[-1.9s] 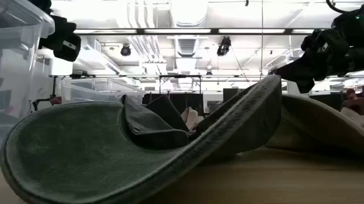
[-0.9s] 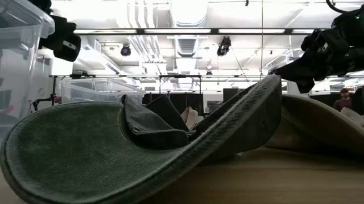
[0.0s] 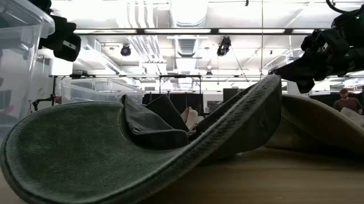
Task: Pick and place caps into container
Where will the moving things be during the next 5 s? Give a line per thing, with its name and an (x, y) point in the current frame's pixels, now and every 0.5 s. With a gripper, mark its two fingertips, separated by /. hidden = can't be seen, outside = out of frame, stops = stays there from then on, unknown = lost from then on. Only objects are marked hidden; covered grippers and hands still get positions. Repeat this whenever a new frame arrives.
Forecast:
beige cap: hidden hidden hidden hidden hidden hidden hidden hidden (232, 97) (214, 47) (183, 41)
robot's left gripper: (72, 28)/(65, 23) (72, 28)/(65, 23) (89, 40)/(85, 38) (94, 39)/(91, 37) (93, 41)/(90, 38) (94, 41)/(91, 37) (94, 41)/(91, 37) (94, 41)/(91, 36) (95, 24)/(92, 19) (100, 19)/(99, 13) (118, 29)/(120, 17)
robot's right gripper: (276, 72)/(275, 75) (275, 70)/(274, 72) (274, 60)/(273, 64) (269, 80)/(271, 88) (262, 87)/(274, 96) (277, 113)/(291, 117) (274, 124)/(285, 128) (271, 121)/(271, 122) (258, 88)/(258, 88) (234, 49)/(234, 50) (194, 36)/(194, 37)

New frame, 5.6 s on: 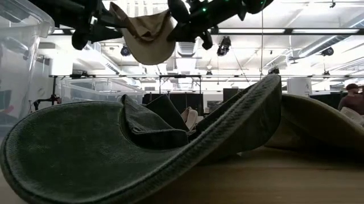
beige cap: (146, 35) (148, 32) (148, 27) (147, 22) (144, 19) (138, 19) (129, 24) (104, 31) (111, 66) (104, 82) (96, 97)
robot's left gripper: (121, 32)/(125, 22) (117, 30)/(122, 22) (118, 28)/(122, 19) (119, 27)/(123, 18) (119, 25)/(123, 18) (119, 18)/(119, 18) (102, 23)/(102, 23) (86, 31)/(87, 30) (92, 57)/(92, 57) (89, 76)/(89, 76) (88, 85)/(89, 85)
robot's right gripper: (169, 39)/(169, 39) (173, 33)/(174, 34) (169, 28)/(169, 28) (169, 26)/(169, 27) (166, 23)/(166, 24) (163, 22)/(165, 24) (166, 32)/(176, 38) (170, 39)/(180, 44) (171, 42)/(181, 46) stops

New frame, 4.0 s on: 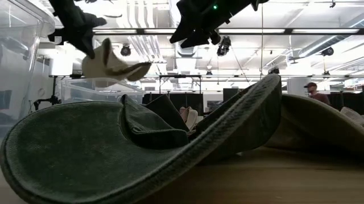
beige cap: (111, 66) (104, 82) (96, 97) (97, 106) stops
beige cap: (191, 121) (191, 121) (191, 121) (191, 121) (191, 121) (191, 121) (190, 121) (193, 113) (194, 83) (187, 32) (176, 8)
robot's left gripper: (92, 57)/(92, 57) (89, 76)/(89, 76) (88, 85)/(89, 85) (85, 88)/(91, 87) (95, 59)/(101, 56) (103, 28)/(107, 22) (102, 28)/(106, 22) (103, 29)/(107, 24) (105, 31)/(109, 26) (116, 15)/(118, 8) (129, 13)/(131, 5)
robot's right gripper: (171, 42)/(181, 46) (171, 42)/(180, 46) (171, 42)/(180, 47) (171, 44)/(181, 49) (188, 71)/(198, 75) (191, 98)/(201, 103) (183, 117)/(192, 120) (192, 117)/(192, 117) (202, 78)/(202, 78) (200, 27)/(200, 27) (191, 9)/(191, 9)

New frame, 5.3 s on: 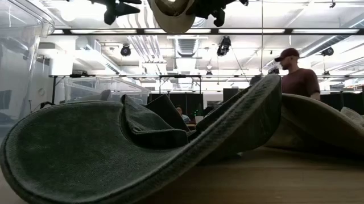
beige cap: (172, 9) (170, 10) (167, 11) (163, 14) (149, 26) (129, 44) (115, 64) (110, 85) (103, 96) stops
robot's left gripper: (138, 11)/(140, 4) (147, 13)/(149, 6) (147, 17)/(149, 11) (146, 19)/(146, 19) (134, 25)/(134, 24) (106, 40)/(106, 40) (97, 55)/(97, 55) (95, 78)/(95, 78) (90, 92)/(90, 92) (91, 91)/(95, 91) (104, 65)/(109, 64)
robot's right gripper: (186, 13)/(187, 13) (184, 15)/(184, 15) (181, 13)/(181, 13) (179, 14)/(180, 15) (177, 31)/(187, 36) (184, 46)/(195, 49) (185, 49)/(195, 52) (185, 52)/(195, 54) (186, 53)/(196, 56) (186, 54)/(196, 56) (192, 66)/(202, 68)

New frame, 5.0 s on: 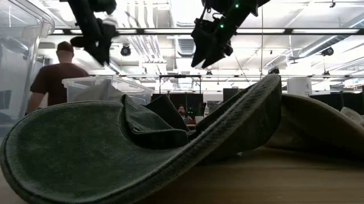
beige cap: (316, 126) (316, 126) (316, 126) (316, 126) (316, 126) (316, 126) (316, 126) (316, 126) (316, 123) (317, 117) (318, 111)
dark green cap: (141, 142) (141, 142) (141, 142) (141, 142) (141, 142) (141, 142) (141, 142) (141, 142) (138, 142) (131, 142) (124, 143)
robot's left gripper: (104, 65)/(109, 64) (120, 36)/(123, 31) (118, 32)/(121, 27) (120, 33)/(122, 28) (119, 31)/(122, 25) (121, 29)/(122, 22) (116, 16)/(117, 9) (115, 14)/(115, 7) (115, 16)/(115, 9) stops
robot's right gripper: (192, 66)/(202, 68) (212, 74)/(224, 79) (236, 74)/(248, 82) (248, 73)/(261, 81) (254, 71)/(269, 79) (275, 61)/(293, 70) (320, 54)/(346, 59) outside outside outside (357, 84)/(358, 85)

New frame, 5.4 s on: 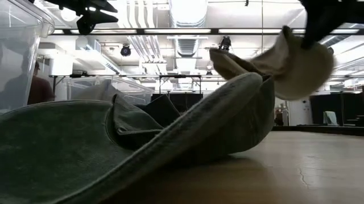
beige cap: (279, 66) (239, 39) (206, 14) (190, 6) (173, 7) (161, 11) (150, 13) (140, 17) (126, 47) (114, 77) (111, 83)
robot's left gripper: (116, 19)/(117, 11) (118, 21)/(118, 14) (125, 10)/(123, 1) (129, 9)/(127, 1) (135, 8)/(134, 1) (136, 12)/(136, 5) (135, 18)/(135, 18) (123, 23)/(123, 23) (109, 47)/(110, 47) (104, 71)/(104, 71) (101, 82)/(101, 82)
robot's right gripper: (305, 48)/(305, 48) (269, 34)/(269, 35) (232, 10)/(232, 10) (215, 5)/(215, 5) (197, 9)/(197, 9) (182, 11)/(182, 11) (177, 12)/(177, 13) (179, 9)/(189, 15) (187, 20)/(200, 25) (188, 24)/(200, 28) (189, 27)/(201, 31)

